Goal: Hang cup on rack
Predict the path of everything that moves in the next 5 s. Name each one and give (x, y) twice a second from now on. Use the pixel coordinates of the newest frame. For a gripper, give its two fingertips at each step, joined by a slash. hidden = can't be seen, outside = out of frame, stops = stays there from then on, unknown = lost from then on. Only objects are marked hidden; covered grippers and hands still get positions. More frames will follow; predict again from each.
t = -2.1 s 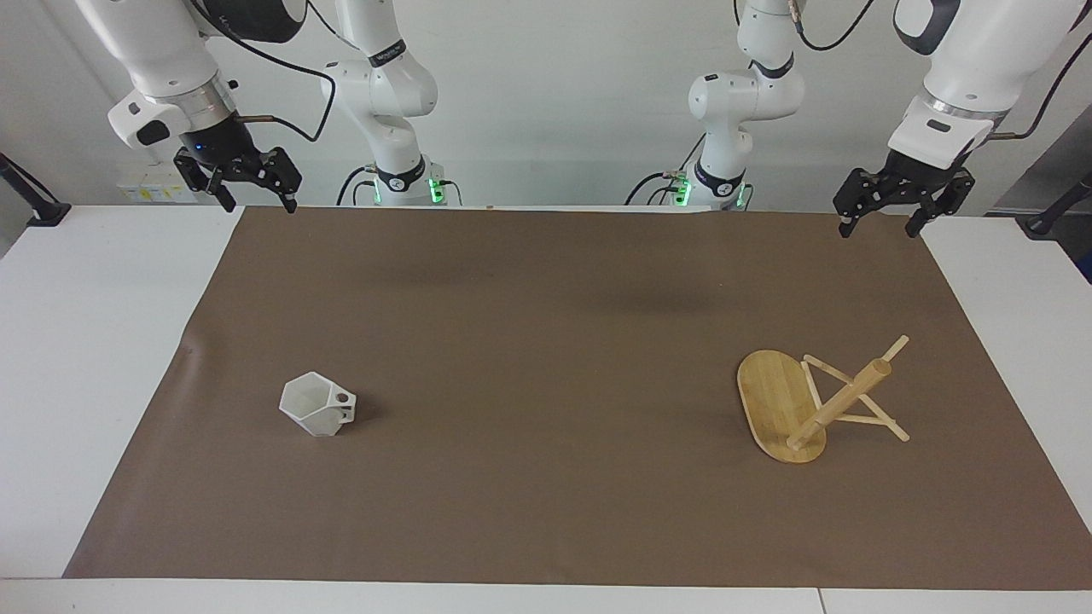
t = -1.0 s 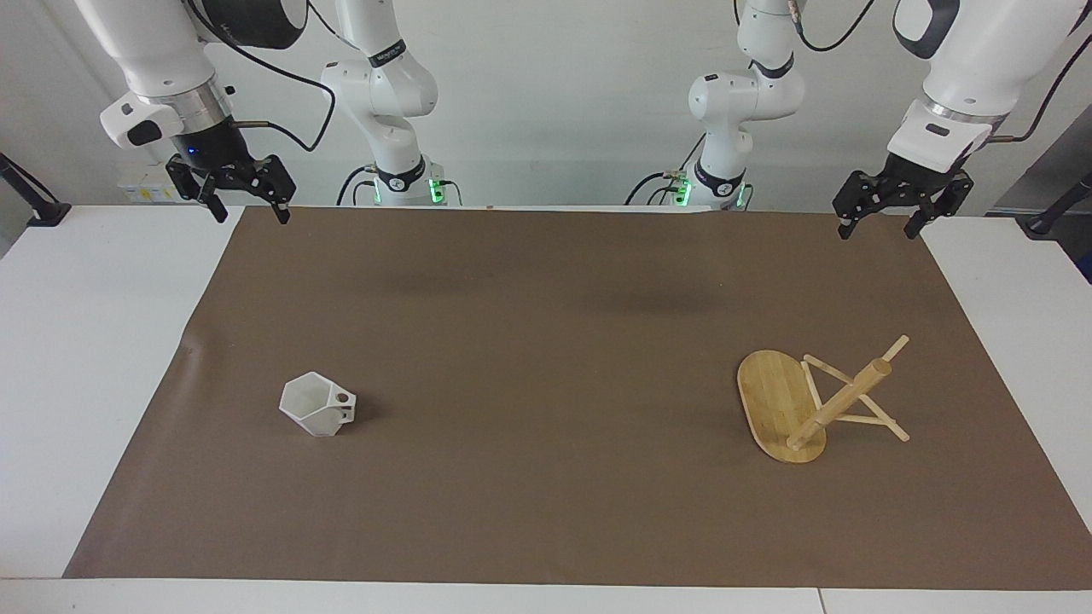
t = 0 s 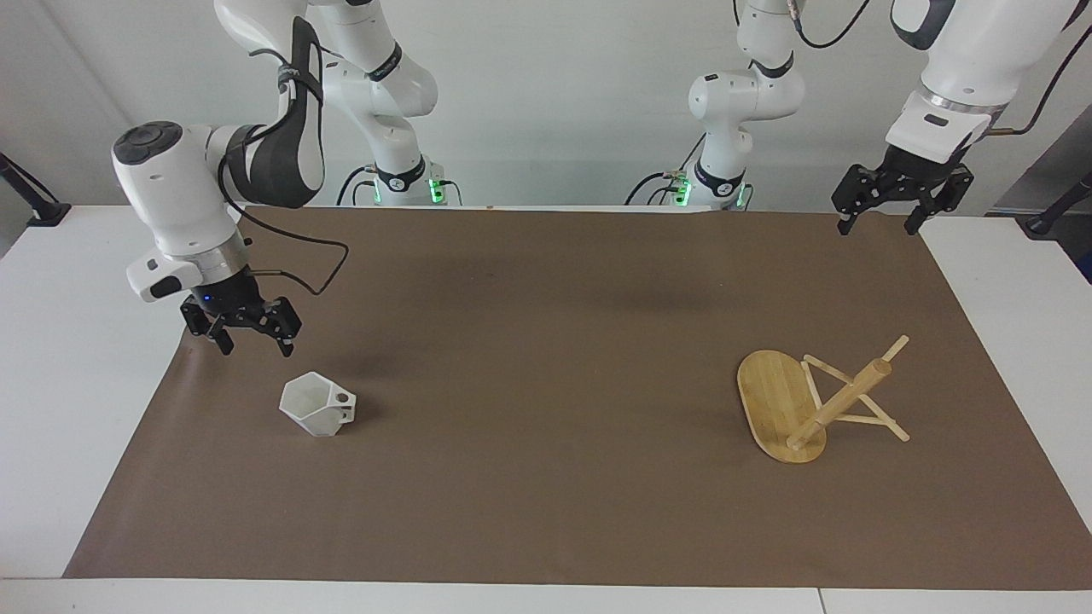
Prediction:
white hexagonal cup: (317, 404) (317, 404) (317, 404) (316, 405) (312, 408) (323, 401) (378, 359) (423, 322) (474, 309) (572, 293) (611, 281)
robot's left gripper: (846, 229)/(909, 228) (845, 229)/(908, 228) (845, 229)/(908, 228) (844, 229)/(907, 228) (843, 229)/(906, 228) (846, 232)/(909, 230) (849, 232)/(913, 231) (848, 230)/(911, 229) (829, 234)/(894, 242) (795, 239)/(855, 264) (762, 240)/(806, 281)
robot's right gripper: (233, 356)/(288, 358) (247, 392)/(300, 394) (260, 403)/(304, 405) (279, 407)/(287, 408) (282, 408)/(284, 408) (303, 394)/(305, 394) (346, 368)/(348, 367) (398, 336)/(400, 334) (460, 306)/(462, 304) (555, 310)/(556, 308) (601, 288)/(603, 287)

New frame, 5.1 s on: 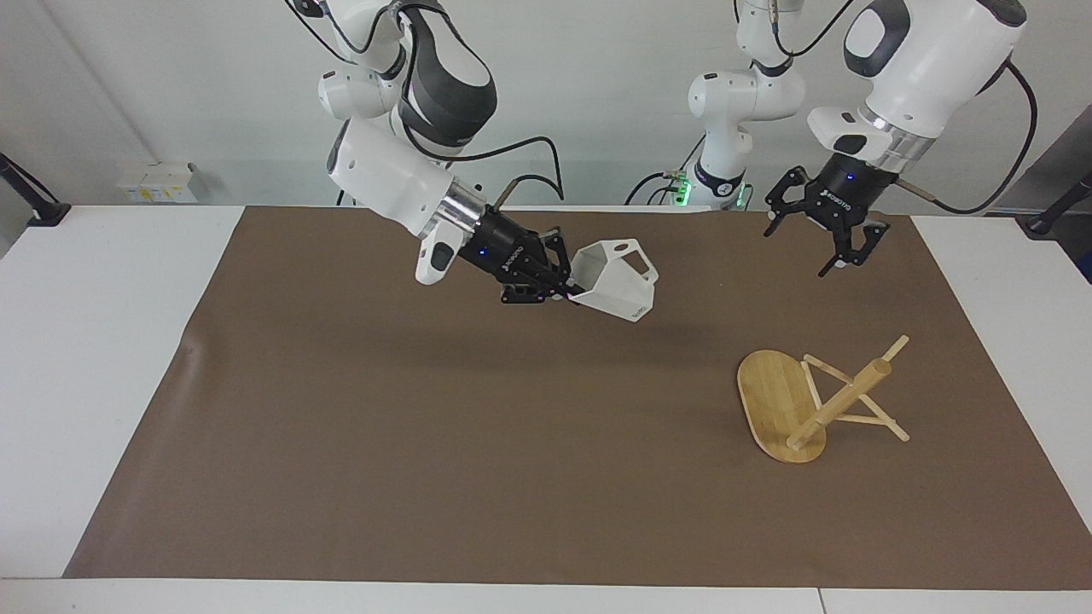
white hexagonal cup: (614, 280) (659, 251) (661, 245) (666, 242) (671, 241) (667, 242) (665, 242) (665, 242) (665, 242) (669, 239) (672, 235)
robot's left gripper: (759, 242)/(801, 284) (734, 263)/(766, 306) (704, 259)/(725, 303) (681, 247)/(698, 290) (676, 226)/(693, 266) (670, 237)/(693, 274) (667, 240)/(692, 277) (673, 244)/(700, 280) stops
robot's right gripper: (606, 286)/(608, 284) (627, 269)/(629, 268) (631, 262)/(632, 261) (637, 258)/(639, 256) (638, 257)/(640, 255) (634, 258)/(636, 257) (635, 258)/(636, 256) (634, 258)/(636, 257) (633, 259)/(635, 258) (633, 257)/(635, 256) (640, 252)/(642, 250)

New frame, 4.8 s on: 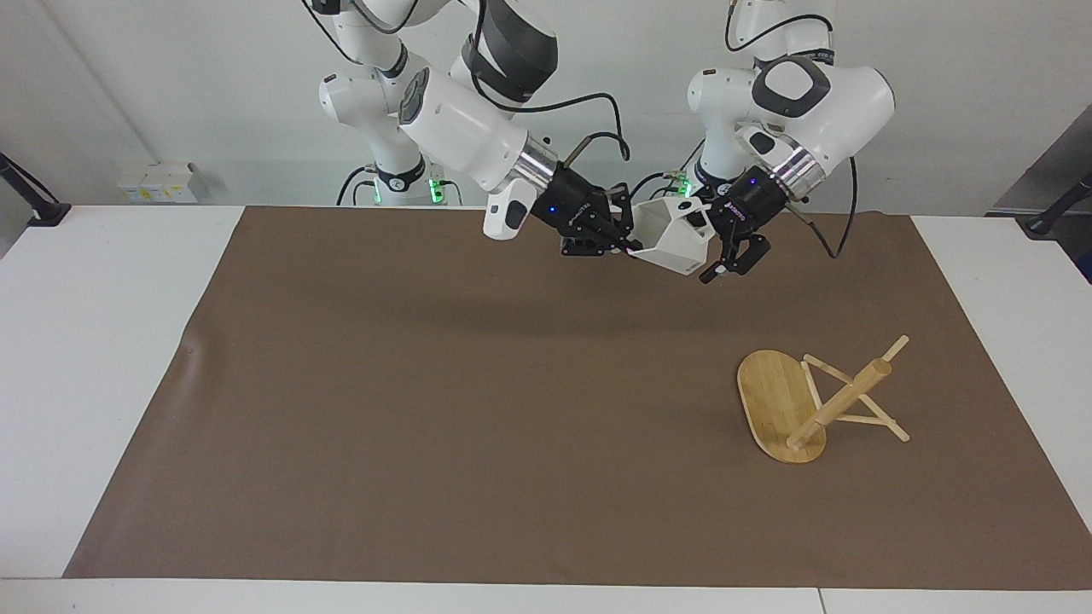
robot's left gripper: (671, 244)/(703, 280) (669, 244)/(701, 280) (666, 243)/(698, 279) (667, 242)/(699, 279) (667, 238)/(700, 277) (665, 231)/(698, 271) (664, 229)/(697, 270) (663, 228)/(694, 269) (660, 232)/(688, 268) stops

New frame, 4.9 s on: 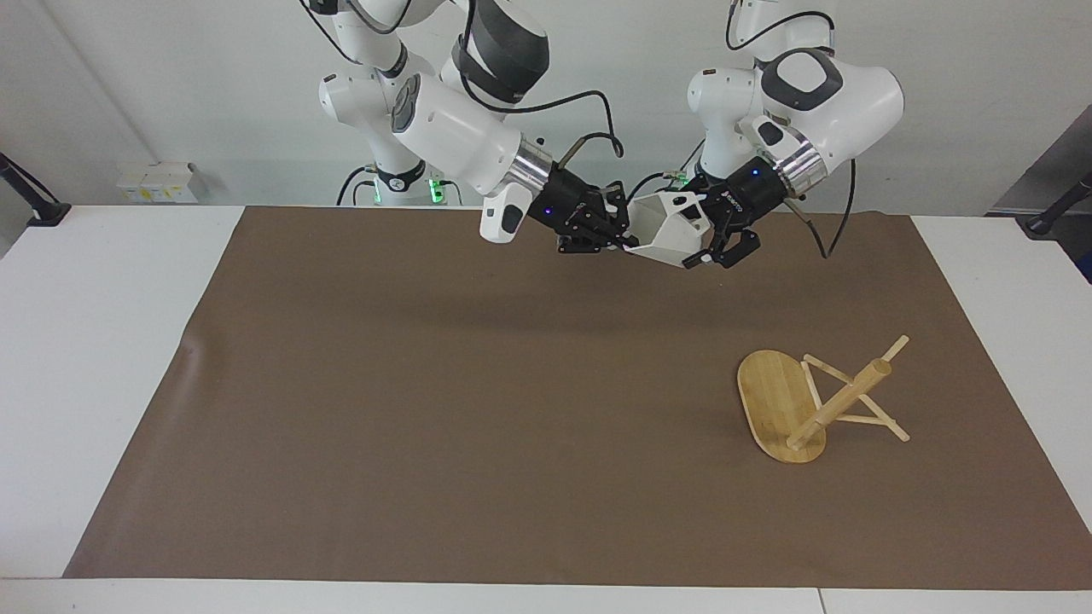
white hexagonal cup: (667, 229) (675, 238) (683, 247) (705, 292) (722, 333) (754, 356) (784, 376) (787, 385) (788, 388) (804, 393) (812, 394)
robot's left gripper: (659, 235)/(682, 266) (663, 238)/(687, 269) (690, 267)/(722, 294) (706, 296)/(745, 316) (710, 331)/(749, 349) (731, 341)/(773, 359) (761, 367)/(805, 383) (764, 372)/(809, 387) (763, 376)/(806, 391) (770, 378)/(813, 392) (782, 380)/(824, 392)
robot's right gripper: (630, 252)/(640, 244) (609, 262)/(646, 232) (599, 264)/(645, 226) (550, 284)/(600, 250) (452, 316)/(511, 294) (336, 302)/(399, 293) (268, 304)/(331, 304) (252, 299)/(315, 301) (254, 280)/(317, 282) (255, 264)/(318, 267) (279, 254)/(340, 254)

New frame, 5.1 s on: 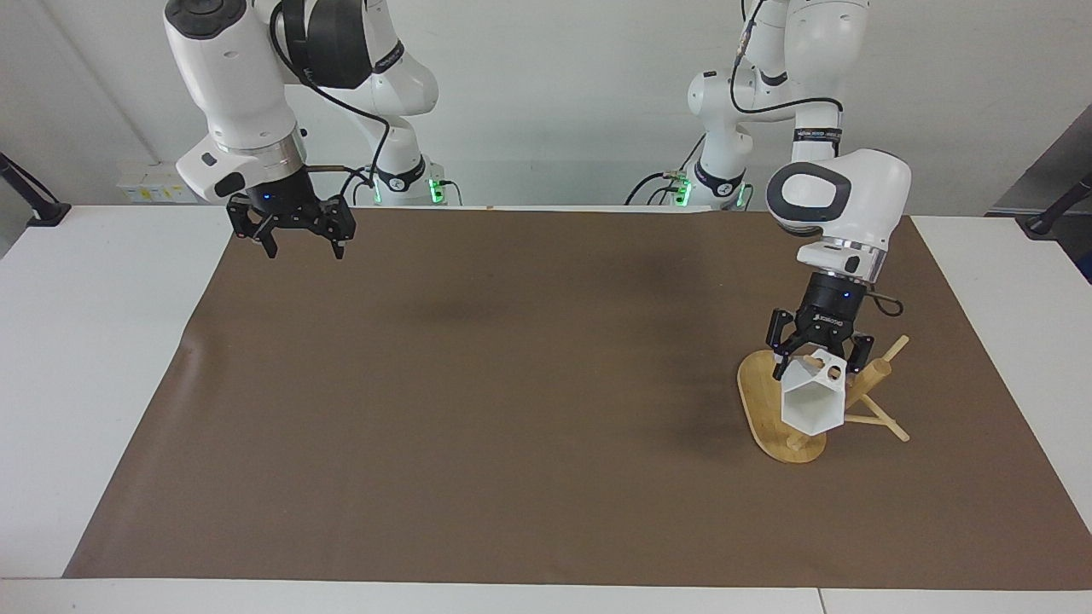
robot's left gripper: (781, 380)/(822, 392) (781, 381)/(820, 391) (781, 378)/(826, 390) (782, 373)/(834, 387) (830, 351)/(887, 369) (861, 323)/(921, 342) (853, 282)/(914, 293) (800, 253)/(863, 260) (800, 244)/(861, 250) (803, 238)/(862, 243) (817, 220)/(879, 225)
robot's right gripper: (280, 254)/(341, 254) (281, 251)/(341, 250) (280, 251)/(340, 250) (260, 256)/(320, 258) stops

